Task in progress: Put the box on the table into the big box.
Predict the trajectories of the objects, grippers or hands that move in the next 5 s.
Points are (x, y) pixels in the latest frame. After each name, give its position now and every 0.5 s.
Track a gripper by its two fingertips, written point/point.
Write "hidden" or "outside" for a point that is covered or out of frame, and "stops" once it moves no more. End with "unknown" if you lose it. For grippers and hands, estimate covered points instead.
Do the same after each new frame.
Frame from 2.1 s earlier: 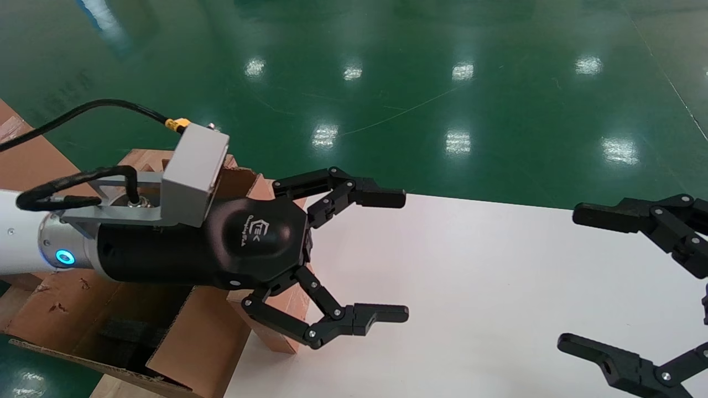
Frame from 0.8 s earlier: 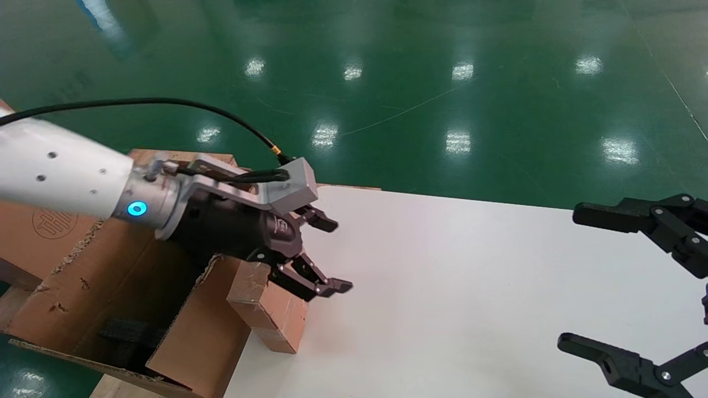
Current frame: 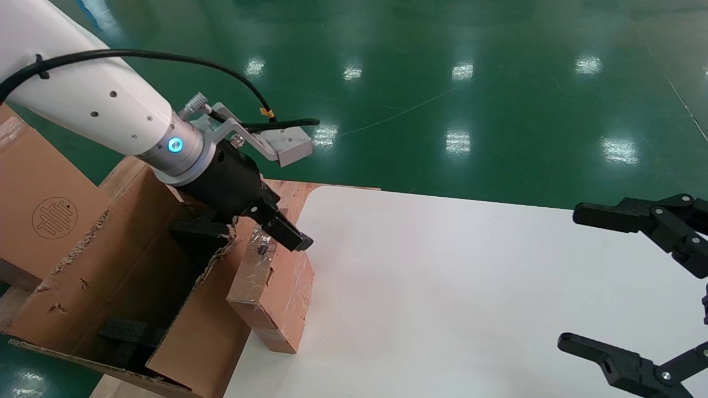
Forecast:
robot's left gripper: (317, 258)/(296, 220) (297, 264)/(273, 230) (298, 275)/(272, 241) (292, 264)/(263, 232) (289, 268)/(260, 236) (286, 277)/(256, 245) (282, 289)/(252, 256) (285, 293)/(254, 262) stops

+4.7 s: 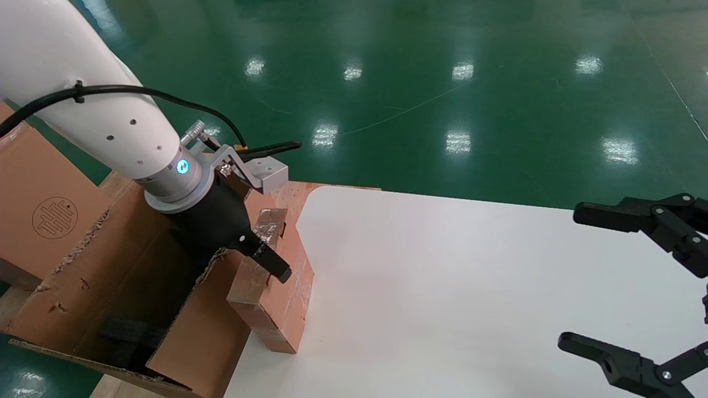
small taped cardboard box: (273, 281) (273, 281) (273, 281) (273, 281) (275, 279) (274, 277) (283, 242) (219, 218) (154, 194) (114, 197) (127, 224)
robot's left gripper: (290, 288)/(259, 258) (285, 295)/(254, 264) (285, 303)/(254, 272) (284, 303)/(254, 273) (282, 301)/(257, 276) (278, 297)/(263, 282) (289, 247)/(277, 236) (264, 127)/(253, 119) (159, 113)/(148, 105) (109, 189)/(100, 182) (121, 224)/(112, 218)
robot's right gripper: (675, 384)/(682, 255) (675, 384)/(682, 255) (675, 384)/(682, 255) (675, 383)/(682, 255) (670, 377)/(677, 257) (655, 354)/(662, 268) (657, 357)/(664, 266) (671, 378)/(678, 257) (675, 383)/(682, 255) stops

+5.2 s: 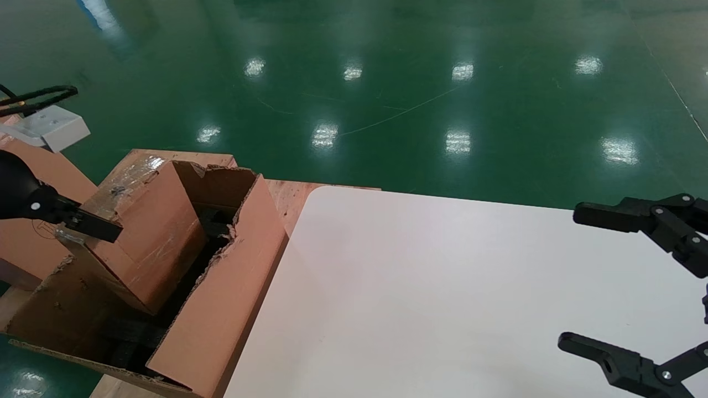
small taped cardboard box: (137, 231) (139, 244) (119, 252) (113, 253) (113, 253) (114, 253) (111, 254) (108, 257) (111, 258) (132, 278) (154, 310)
robot's left gripper: (132, 233)/(123, 227) (134, 250)/(125, 243) (118, 256)/(109, 249) (111, 257)/(102, 251) (110, 257)/(101, 251) (110, 256)/(101, 249) (109, 259)/(100, 253) (103, 264)/(94, 258) (97, 265)/(88, 258) (101, 267)/(85, 256) (116, 260)/(88, 240)

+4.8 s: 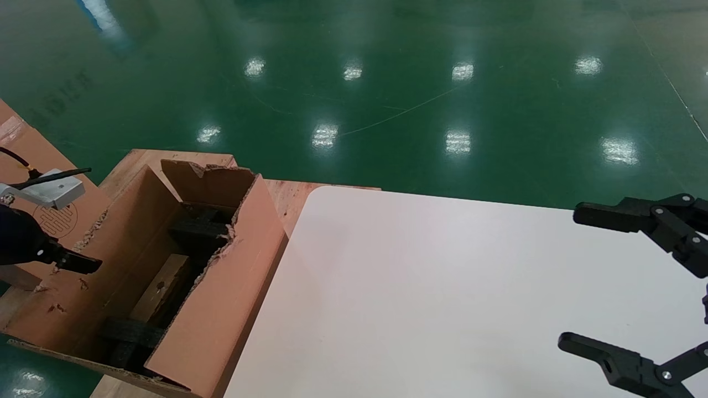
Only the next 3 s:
robot's left gripper: (106, 268)/(81, 252) (148, 231)/(117, 207) (230, 197)/(203, 167) (278, 203)/(257, 166) (338, 239)/(327, 188) (392, 282)/(389, 213) (419, 313)/(422, 224)

